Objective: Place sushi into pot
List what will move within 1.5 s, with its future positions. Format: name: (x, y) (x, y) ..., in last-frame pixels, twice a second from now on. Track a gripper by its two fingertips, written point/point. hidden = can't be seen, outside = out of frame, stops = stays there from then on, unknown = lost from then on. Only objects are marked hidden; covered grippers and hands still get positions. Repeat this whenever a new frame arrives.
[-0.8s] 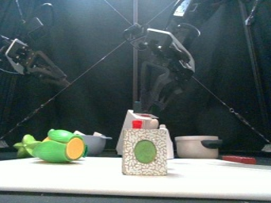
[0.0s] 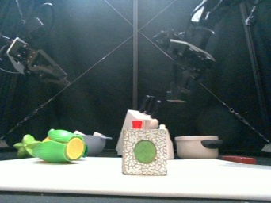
sushi piece: (177, 99) (195, 123) (194, 135) (191, 140)
robot's left gripper: (68, 81)/(65, 75) (70, 78)/(65, 69) (76, 70)/(69, 60) (77, 69)/(70, 59)
robot's right gripper: (170, 88)/(181, 91) (190, 116)/(201, 115) (187, 128)/(200, 127) (185, 133)/(200, 132)

